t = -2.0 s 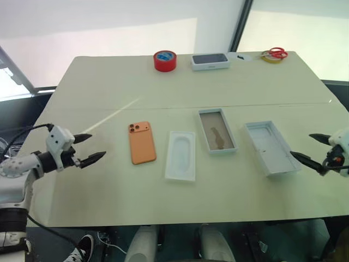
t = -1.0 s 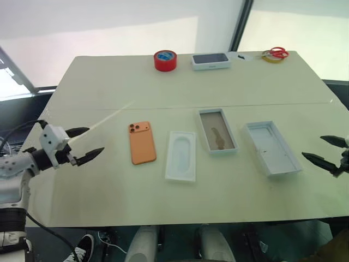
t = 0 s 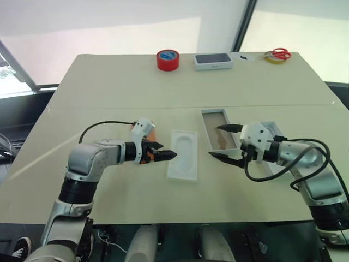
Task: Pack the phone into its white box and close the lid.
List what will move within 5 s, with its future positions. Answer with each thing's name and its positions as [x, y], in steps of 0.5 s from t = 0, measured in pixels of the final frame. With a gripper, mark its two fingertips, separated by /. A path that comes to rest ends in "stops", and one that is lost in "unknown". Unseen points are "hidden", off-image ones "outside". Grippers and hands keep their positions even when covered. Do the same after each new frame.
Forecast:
white moulded insert tray: [183, 156] [185, 156] [185, 156] [187, 156] [182, 141] [178, 117] [188, 120] [198, 132] [203, 139] [202, 140] [195, 145]
white box base with brown interior: [220, 131] [222, 132] [222, 132] [222, 132] [222, 130] [217, 133] [208, 136] [206, 139] [203, 141] [202, 142] [195, 147]
left gripper: [164, 146]/[177, 154] [182, 144]/[185, 147] [180, 152]/[182, 152] [176, 154]/[177, 153] [171, 140]/[172, 139] [166, 120]/[167, 119] [177, 120]/[179, 119] [189, 130]/[192, 129] [185, 134]/[189, 134] [150, 127]/[159, 137] [136, 128]/[144, 136]
right gripper: [216, 127]/[208, 152] [217, 127]/[208, 151] [219, 129]/[209, 153] [218, 128]/[209, 153] [224, 134]/[222, 150] [215, 153]/[213, 157] [216, 147]/[213, 155] [227, 139]/[222, 153] [222, 128]/[216, 142] [195, 134]/[195, 135] [184, 144]/[184, 146]

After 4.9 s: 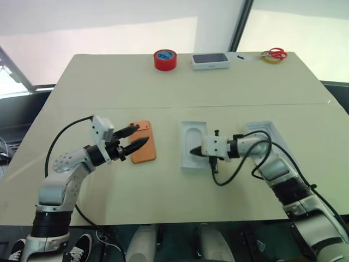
orange phone: [142, 142] [142, 142] [143, 143] [145, 142] [145, 140] [144, 141] [144, 138] [143, 137] [145, 131] [146, 131] [153, 116]
white moulded insert tray: [195, 145] [195, 145] [195, 145] [195, 145] [195, 145] [195, 145] [195, 145] [195, 145] [195, 145] [195, 145] [189, 137]
white box base with brown interior: [195, 147] [195, 147] [195, 147] [195, 147] [195, 147] [195, 147] [195, 147] [195, 147] [195, 147] [195, 146] [189, 138]
left gripper: [140, 126]/[149, 137] [122, 137]/[124, 134] [132, 143]/[135, 140] [142, 146]/[146, 143] [150, 145]/[154, 143] [149, 146]/[152, 144] [147, 145]/[150, 143] [146, 144]/[148, 142] [149, 140]/[151, 138] [150, 139]/[152, 138] [158, 124]/[160, 123]
right gripper: [190, 151]/[190, 152] [160, 117]/[160, 118] [158, 131]/[158, 133] [157, 139]/[157, 140] [157, 139]/[157, 140] [156, 139]/[156, 141] [155, 136]/[155, 137] [175, 137]/[173, 155] [192, 160]/[191, 175] [192, 164]/[192, 170] [186, 157]/[185, 160]

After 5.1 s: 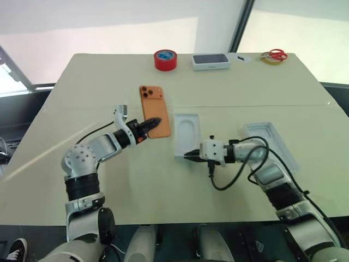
orange phone: [155, 112] [165, 120] [186, 133] [185, 134] [188, 134] [204, 135] [233, 146] [230, 146] stops
white moulded insert tray: [187, 135] [185, 133] [185, 133] [185, 133] [189, 134] [204, 136] [233, 146] [231, 146] stops
white box base with brown interior: [187, 136] [185, 135] [185, 135] [185, 135] [189, 136] [204, 137] [233, 147] [231, 148] stops
white box lid with orange phone picture: [272, 149] [275, 151] [275, 151] [272, 149] [275, 150] [284, 154] [281, 152] [278, 151] [282, 150] [285, 150] [288, 151]
left gripper: [160, 121]/[162, 119] [168, 128]/[171, 127] [188, 136]/[190, 135] [180, 136]/[183, 134] [167, 138]/[168, 137] [189, 141]/[190, 140] [216, 150]/[218, 150] [211, 146]/[212, 146] [194, 138]/[199, 145] [177, 129]/[187, 144] [155, 125]/[161, 147]
right gripper: [184, 154]/[184, 157] [190, 138]/[188, 155] [221, 131]/[217, 147] [217, 132]/[212, 147] [216, 135]/[216, 136] [218, 137]/[218, 138] [248, 146]/[248, 147] [246, 150]/[247, 152] [253, 139]/[249, 149] [260, 128]/[251, 145] [281, 129]/[261, 142]

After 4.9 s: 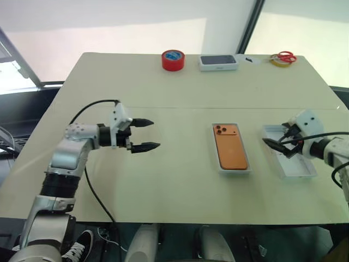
white box lid with orange phone picture: [289, 151] [284, 148] [283, 148] [275, 141] [228, 105] [191, 138] [201, 140] [210, 141] [218, 142] [224, 143] [229, 143]
left gripper: [154, 123]/[161, 144] [159, 134]/[162, 161] [159, 134]/[164, 161] [160, 139]/[162, 148] [164, 137]/[165, 139] [170, 136]/[171, 137] [183, 140]/[184, 141] [196, 145]/[197, 146] [199, 145]/[200, 146] [205, 146]/[206, 148] [211, 148]/[212, 149]
right gripper: [281, 124]/[262, 139] [278, 149]/[257, 155] [263, 155]/[259, 156] [261, 147]/[258, 147] [218, 114]/[216, 114] [190, 144]/[188, 145] [216, 134]/[211, 137] [243, 125]/[234, 130] [250, 123]/[247, 125] [248, 129]/[245, 130] [246, 135]/[244, 136]

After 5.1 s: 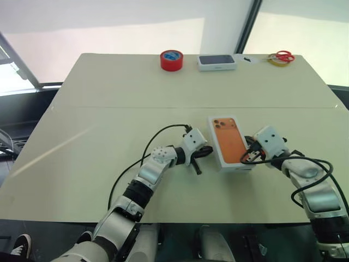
white box lid with orange phone picture: [231, 143] [231, 143] [232, 142] [233, 141] [230, 141] [230, 142] [234, 143] [236, 146] [236, 147] stops
left gripper: [212, 148]/[213, 150] [212, 145]/[213, 146] [213, 145]/[214, 146] [214, 142]/[215, 144] [207, 139]/[208, 140] [211, 141]/[212, 142] [215, 143]/[216, 145] [216, 145]/[217, 146] [216, 139]/[217, 140] [226, 142]/[227, 144] [176, 127]/[184, 143]
right gripper: [245, 136]/[244, 137] [246, 137]/[244, 138] [251, 138]/[249, 139] [254, 136]/[252, 136] [254, 135]/[252, 135] [246, 135]/[245, 136] [250, 137]/[249, 138] [252, 142]/[251, 143] [253, 142]/[252, 143] [242, 149]/[240, 150] [254, 132]/[242, 149]

